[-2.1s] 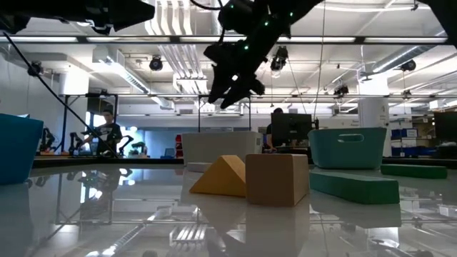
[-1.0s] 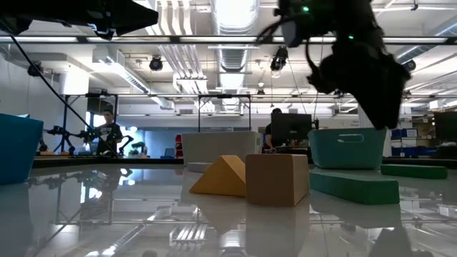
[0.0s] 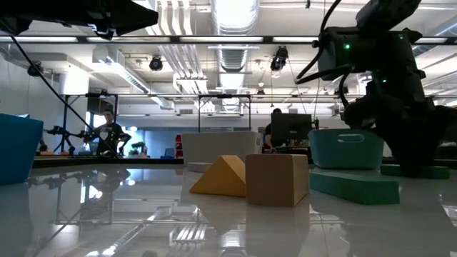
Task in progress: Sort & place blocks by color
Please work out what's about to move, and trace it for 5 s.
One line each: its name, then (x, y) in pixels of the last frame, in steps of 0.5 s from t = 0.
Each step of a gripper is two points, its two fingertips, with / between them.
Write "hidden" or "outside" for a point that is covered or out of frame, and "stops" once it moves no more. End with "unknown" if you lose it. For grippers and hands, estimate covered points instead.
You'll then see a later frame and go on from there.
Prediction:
green rectangular block: (414, 171) (366, 135) (329, 108) (334, 120) hidden hidden hidden hidden hidden hidden hidden
robot's left gripper: (156, 20)/(157, 16) (156, 20)/(157, 16) (156, 20)/(157, 16) (156, 20)/(157, 16) (156, 20)/(157, 16) (155, 21)/(157, 17) (155, 21)/(157, 17) (155, 21)/(157, 17) (157, 26)/(158, 19) (164, 38)/(166, 32) (164, 37)/(165, 31)
robot's right gripper: (415, 178)/(424, 177) (406, 168)/(413, 169) (324, 103)/(329, 106) (339, 122)/(337, 123) (340, 147)/(339, 148) (345, 156)/(343, 157) (342, 150)/(341, 150) (344, 148)/(343, 148) (340, 120)/(343, 121) (312, 79)/(317, 83) (282, 62)/(288, 69)

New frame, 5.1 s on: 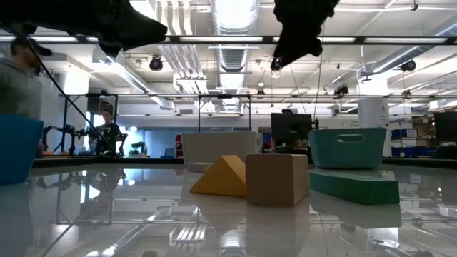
flat wooden block: (203, 168) (203, 168) (203, 168) (203, 168) (203, 168) (198, 168) (200, 141) (208, 97) (217, 59) (231, 80) (245, 104)
robot's left gripper: (164, 37)/(166, 30) (163, 36)/(165, 30) (162, 33)/(164, 27) (162, 36)/(164, 27) (162, 30)/(164, 21) stops
robot's right gripper: (275, 58)/(280, 66) (244, 48)/(249, 59) (224, 70)/(234, 82) (194, 146)/(208, 146) (195, 164)/(211, 164) (193, 174)/(206, 173) (188, 167)/(197, 167) (199, 86)/(204, 89) (214, 58)/(217, 61) (228, 78)/(231, 80) (243, 103)/(245, 105)

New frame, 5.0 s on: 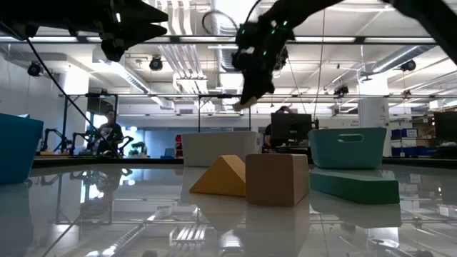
robot's left gripper: (165, 29)/(166, 19) (165, 30)/(166, 20) (165, 30)/(166, 20) (165, 30)/(166, 20) (165, 23)/(164, 7) (171, 32)/(171, 15) (171, 24)/(168, 6) (186, 5)/outside (200, 21)/outside (200, 46)/(189, 12) (233, 111)/(224, 96)
robot's right gripper: (243, 103)/(245, 105) (231, 136)/(234, 138) (232, 139)/(236, 140) (231, 124)/(236, 125) (207, 72)/(210, 75) (205, 59)/(206, 64) (261, 57)/(260, 63) (371, 82)/(359, 86) outside/(311, 4) outside outside

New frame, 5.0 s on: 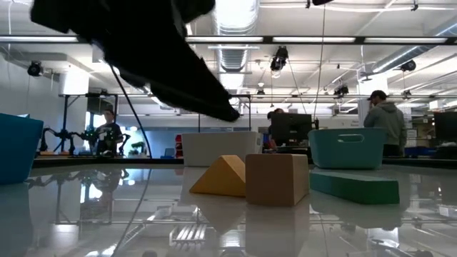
yellow triangular block: (224, 178) (224, 178) (224, 178) (200, 129) hidden hidden hidden hidden hidden hidden hidden
robot's left gripper: (233, 111)/(224, 96) (235, 145)/(226, 139) (247, 167)/(241, 167) (236, 126)/(230, 123) outside outside outside outside (58, 31)/(36, 15) (104, 11)/(98, 5) (105, 9)/(99, 3)
robot's right gripper: outside outside outside outside outside outside outside outside outside (286, 45)/(284, 48) (287, 95)/(280, 97)

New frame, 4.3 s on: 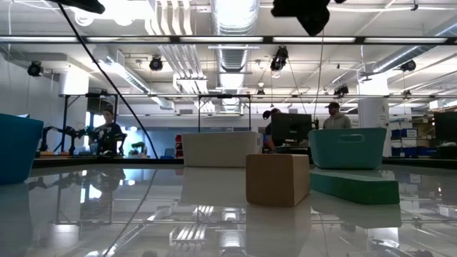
thick wooden block: (277, 180) (277, 180) (277, 180) (279, 180) (275, 175) (242, 135) (234, 116) (240, 130) hidden hidden hidden
robot's left gripper: (102, 10)/(96, 4) (105, 9)/(99, 3) (104, 10)/(99, 3) (105, 9)/(100, 3) (105, 9)/(100, 3) (105, 9)/(100, 3) (105, 9)/(100, 2) (108, 8)/(105, 2) stops
robot's right gripper: (275, 5)/(274, 11) (298, 83)/(293, 86) (300, 106)/(273, 107) (317, 140)/(261, 135) (307, 178)/(261, 176) (260, 134)/(243, 135) (233, 109)/(236, 111) (233, 122)/(236, 123) (227, 141)/(230, 143) (224, 144)/(230, 146) (218, 127)/(223, 129)

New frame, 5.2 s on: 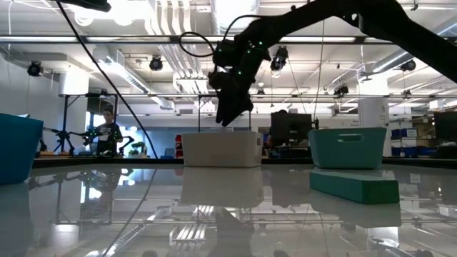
green rectangular block: (353, 187) (353, 187) (353, 187) (353, 187) (353, 187) (357, 187) (354, 155) (338, 93) (334, 106) hidden hidden
robot's left gripper: (109, 9)/(105, 3) (109, 8)/(106, 2) (109, 7)/(106, 0) (109, 7)/(106, 0) (110, 6)/(105, 2) (110, 5)/(105, 2) (110, 5)/(105, 2) (110, 5)/(105, 2) (112, 1)/outside (112, 0)/outside (115, 1)/outside
robot's right gripper: (218, 121)/(223, 124) (224, 105)/(228, 109) (226, 64)/(229, 73) (273, 50)/(287, 68) (334, 136)/(366, 137) (340, 187)/(366, 187) (350, 179)/(361, 178) (334, 95)/(333, 97) (326, 104)/(324, 105) (334, 137)/(333, 137) (330, 147)/(330, 147)

